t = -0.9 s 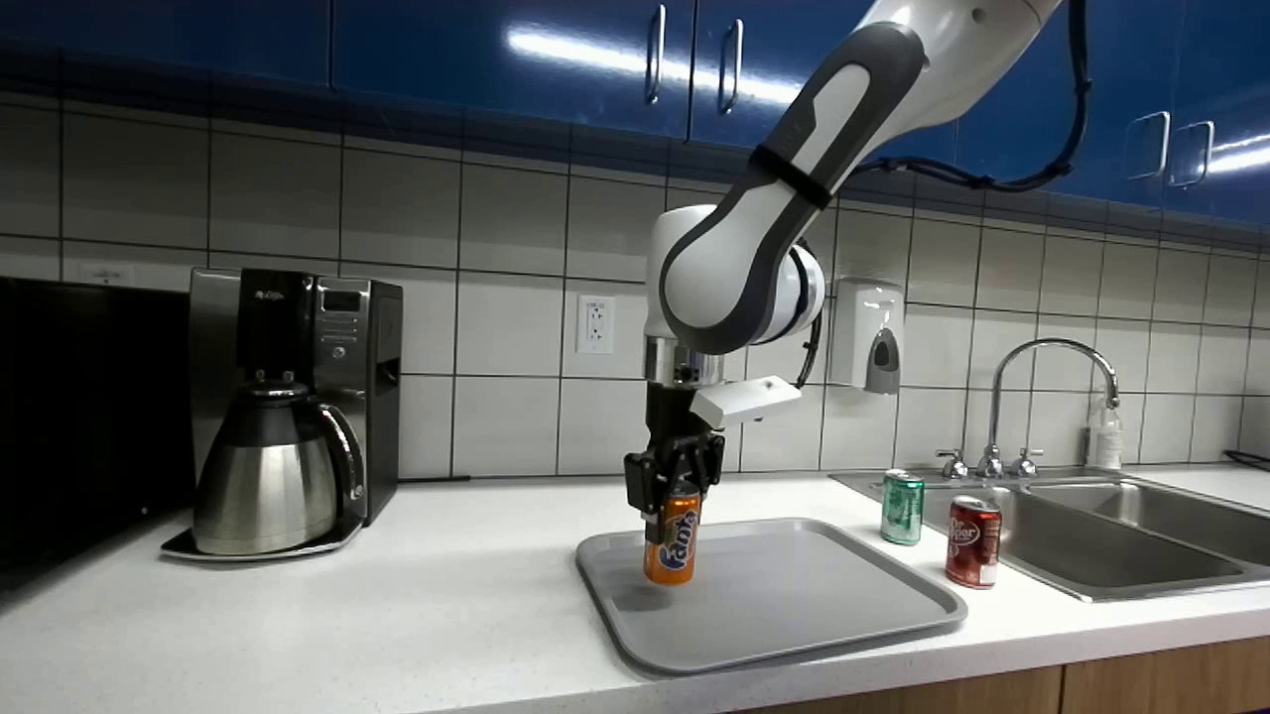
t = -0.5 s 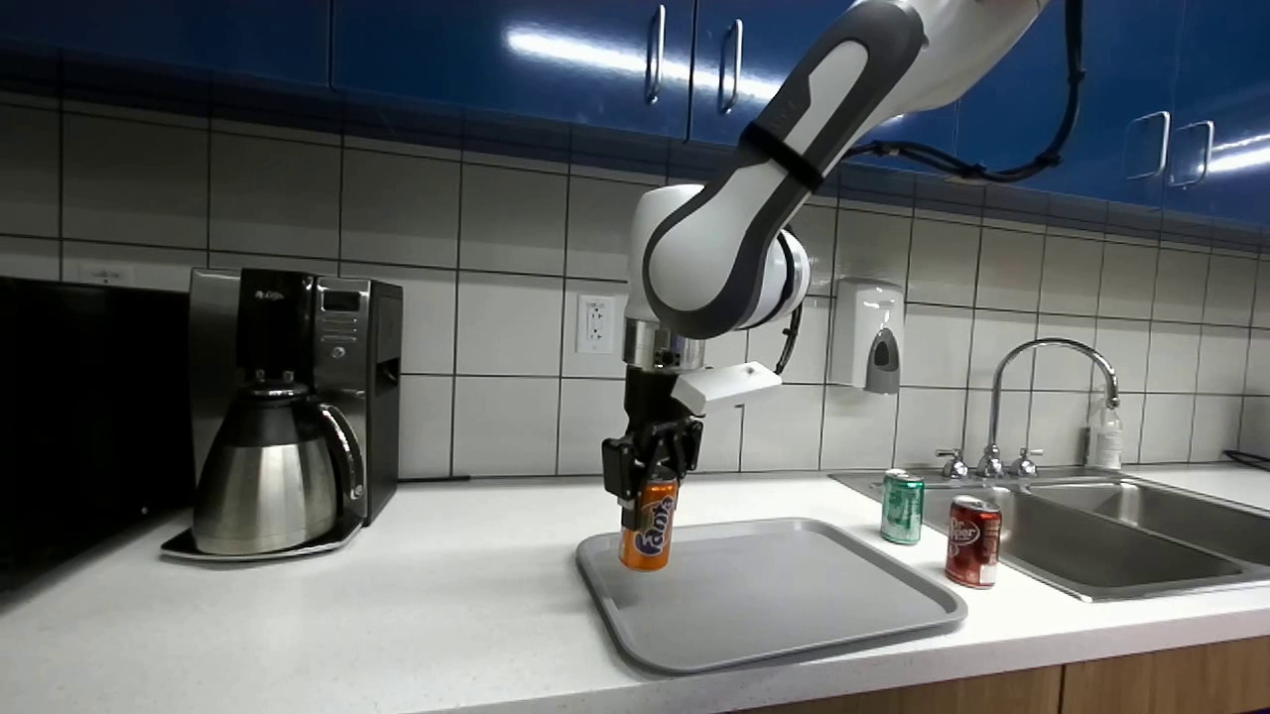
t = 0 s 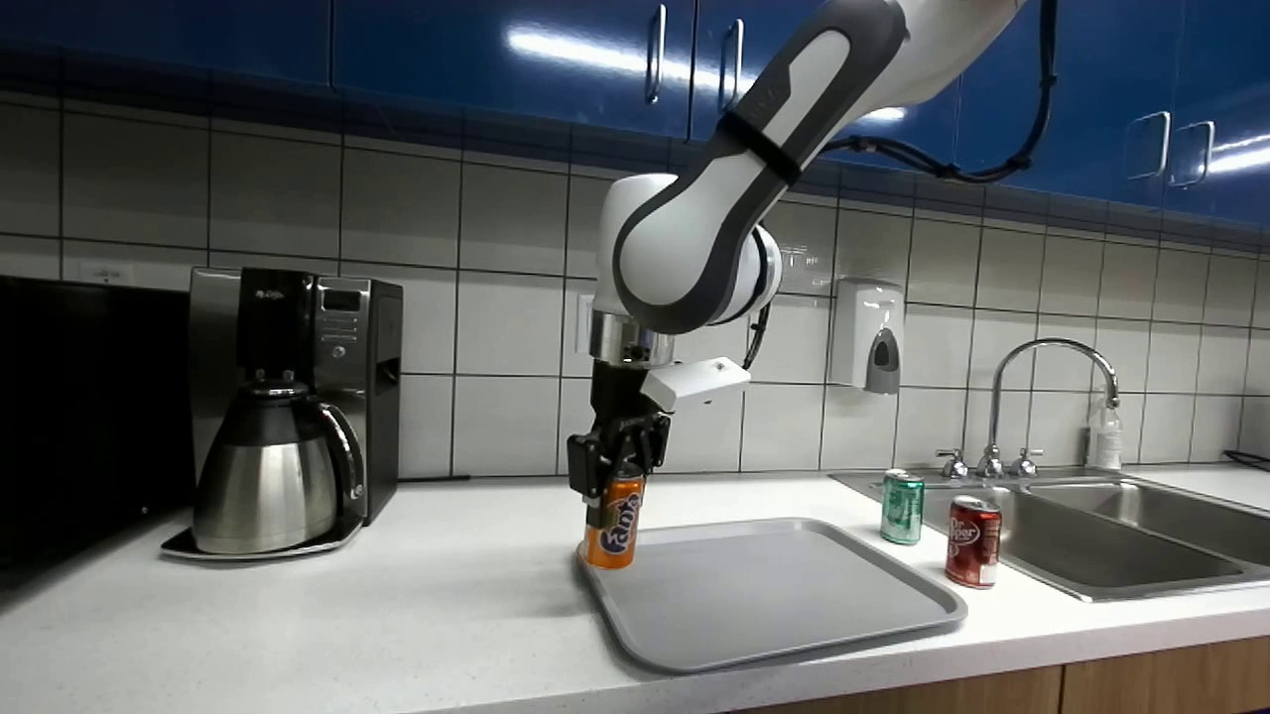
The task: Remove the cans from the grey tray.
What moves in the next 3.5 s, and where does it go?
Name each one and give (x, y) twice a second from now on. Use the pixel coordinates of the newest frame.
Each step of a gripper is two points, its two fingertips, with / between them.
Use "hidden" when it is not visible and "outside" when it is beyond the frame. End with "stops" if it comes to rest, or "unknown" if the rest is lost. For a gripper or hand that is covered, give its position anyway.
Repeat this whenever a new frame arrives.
orange Fanta can: (613, 516) (578, 534) (548, 563) (536, 571) stops
gripper: (630, 505)/(598, 524) (594, 522)/(563, 543) (565, 548)/(534, 573) (557, 540)/(516, 573) (555, 518)/(511, 551) (554, 485)/(510, 515) (589, 450)/(548, 478) (668, 438)/(631, 465)

